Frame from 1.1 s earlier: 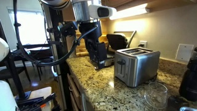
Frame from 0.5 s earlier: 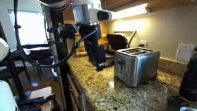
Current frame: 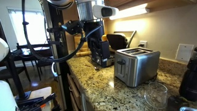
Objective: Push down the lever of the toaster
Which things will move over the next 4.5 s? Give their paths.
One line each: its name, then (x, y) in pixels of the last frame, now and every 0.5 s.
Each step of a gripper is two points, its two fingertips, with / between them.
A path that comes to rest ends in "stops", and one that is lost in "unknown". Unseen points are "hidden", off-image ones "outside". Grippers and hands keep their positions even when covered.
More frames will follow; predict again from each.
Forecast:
black toaster lever: (121, 63) (121, 63) (121, 63) (121, 63) (121, 64) (121, 68) (120, 72) stops
gripper: (103, 66)/(95, 58) (113, 61)/(104, 56) (118, 60)/(114, 58) (119, 61)/(119, 60) (119, 63)/(119, 63) (117, 69)/(117, 69) (117, 72)/(116, 72) (116, 66)/(115, 66) (112, 57)/(111, 56) (112, 56)/(105, 53)

